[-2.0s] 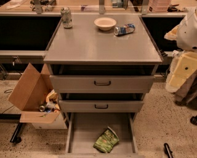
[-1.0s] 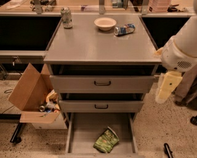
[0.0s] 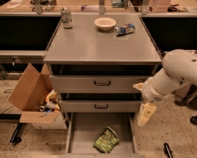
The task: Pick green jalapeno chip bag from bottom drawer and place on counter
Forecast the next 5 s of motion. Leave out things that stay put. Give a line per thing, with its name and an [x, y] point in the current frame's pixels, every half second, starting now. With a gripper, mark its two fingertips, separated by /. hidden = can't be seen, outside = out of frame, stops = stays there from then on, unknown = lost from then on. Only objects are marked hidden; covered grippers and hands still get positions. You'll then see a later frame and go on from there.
robot gripper: [133, 86]/[140, 124] [132, 89]/[139, 126] [129, 97]/[135, 132] [123, 104]/[129, 137] [120, 112]/[125, 143] [119, 117]/[123, 147] [118, 118]/[122, 147] [116, 119]/[120, 147] [113, 121]/[117, 146] [111, 123]/[115, 146] [109, 126]/[114, 148]

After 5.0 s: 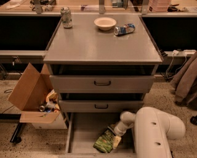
green jalapeno chip bag: [106, 141] [106, 142] [106, 143] [108, 141] [110, 138] [113, 135] [114, 135] [116, 128] [117, 124] [118, 119] [121, 107]
robot gripper: [109, 126]/[114, 148] [110, 131]/[112, 143] [111, 136]/[111, 139] [110, 133]/[111, 135] [113, 129]/[114, 131] [117, 126]/[117, 128] [117, 125]/[118, 128] [120, 119]/[120, 121] [122, 114]/[123, 117] [125, 110]/[125, 112] [128, 96]/[129, 99]

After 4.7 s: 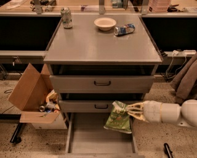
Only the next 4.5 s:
green jalapeno chip bag: [119, 118] [122, 101] [125, 85] [127, 72] [128, 55] [125, 37] [118, 31] [113, 30] [113, 33] [112, 37]
robot gripper: [126, 108]/[126, 110] [130, 90]/[130, 93] [134, 72]/[134, 75] [136, 57]/[136, 61] [135, 41]/[136, 45] [132, 25]/[133, 28] [124, 19]/[125, 22] [120, 17]/[121, 21] [123, 12]/[120, 27] [129, 3]/[120, 35]

